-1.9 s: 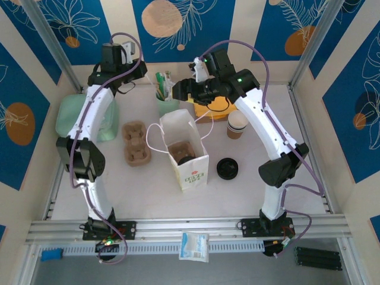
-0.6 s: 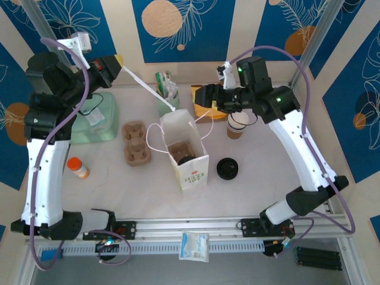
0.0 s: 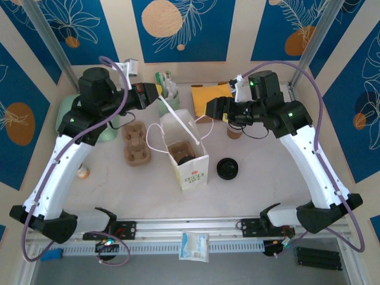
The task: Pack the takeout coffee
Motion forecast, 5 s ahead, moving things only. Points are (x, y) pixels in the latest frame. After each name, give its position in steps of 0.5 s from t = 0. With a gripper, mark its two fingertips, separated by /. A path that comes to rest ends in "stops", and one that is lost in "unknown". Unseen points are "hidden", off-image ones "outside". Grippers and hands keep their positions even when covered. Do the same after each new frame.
white wrapped straw: (179, 119) (184, 137) (190, 142) (191, 147) stops
stack of paper cups: (237, 124) (237, 124) (237, 124) (237, 124) (237, 124) (237, 124) (237, 124) (240, 122) (249, 120) (255, 119) (255, 119)
robot's left gripper: (161, 88)/(161, 88) (173, 110)/(173, 110) (184, 119)/(185, 119) (178, 118)/(186, 118) (172, 99)/(186, 100) (161, 97)/(182, 99) (159, 96)/(180, 98) (158, 95)/(178, 96) stops
robot's right gripper: (205, 111)/(218, 115) (205, 117)/(218, 120) (204, 120)/(216, 123) (204, 121)/(216, 124) (213, 109)/(226, 113) (220, 112)/(232, 120) (205, 125)/(218, 131) (208, 129)/(221, 134) (217, 124)/(230, 129) (218, 120)/(231, 126) (212, 109)/(218, 116)

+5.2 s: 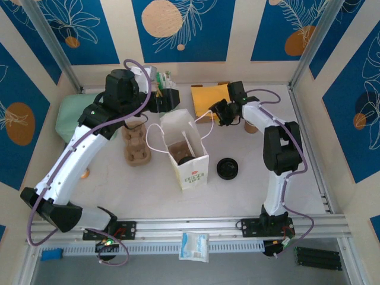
yellow napkin: (214, 102) (214, 102) (214, 102) (214, 102) (214, 102) (214, 102) (214, 101) (214, 99) (215, 92) (220, 85) (221, 81)
robot's right gripper: (212, 113)/(217, 120) (213, 117)/(216, 123) (212, 115)/(215, 121) (213, 114)/(216, 120) (213, 114)/(216, 120) (213, 114)/(215, 119) (213, 113)/(214, 116) (214, 113)/(214, 113) (216, 92)/(216, 92) (220, 83)/(220, 83) (231, 60)/(232, 60)

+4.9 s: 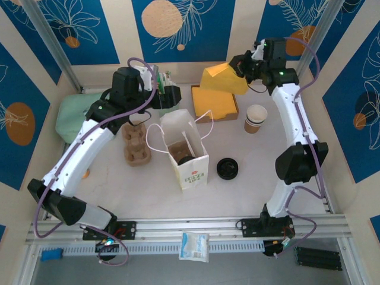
yellow napkin: (223, 80) (210, 88) (196, 97) (187, 103) (181, 108) (175, 113) (177, 114) (175, 119) (180, 119) (184, 120) (185, 121)
robot's left gripper: (158, 93)/(178, 92) (145, 88)/(167, 86) (119, 83)/(141, 77) (134, 110)/(151, 108) (141, 122)/(156, 120) (148, 125)/(163, 124) (156, 128)/(170, 127) (144, 122)/(160, 122) (158, 123)/(171, 123) (176, 133)/(186, 136) (173, 131)/(183, 135)
robot's right gripper: (230, 64)/(230, 64) (231, 52)/(232, 52) (202, 70)/(202, 70) (169, 87)/(169, 87) (168, 95)/(168, 95) (175, 95)/(175, 95) (179, 94)/(180, 94) (183, 98)/(183, 98) (190, 100)/(191, 100) stops

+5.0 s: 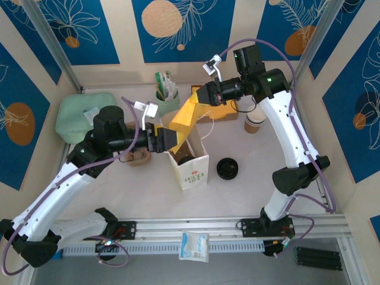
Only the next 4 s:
yellow napkin: (185, 121) (182, 134) (177, 141) (181, 144) (185, 147) stops
brown pulp cup carrier: (136, 143) (136, 143) (136, 143) (136, 143) (136, 143) (136, 143) (137, 141) (139, 136) (141, 135)
robot's left gripper: (173, 131)/(183, 135) (167, 128)/(179, 132) (158, 124)/(172, 128) (156, 123)/(170, 126) (117, 106)/(141, 105) (98, 119)/(123, 115) (107, 146)/(129, 146) (109, 135)/(130, 135) (110, 132)/(131, 133)
robot's right gripper: (191, 101)/(191, 101) (183, 115)/(183, 115) (178, 124)/(182, 123) (176, 122)/(186, 119) (203, 106)/(219, 103) (246, 116)/(266, 122) (245, 138)/(264, 141) (241, 136)/(260, 136) (241, 134)/(260, 133)

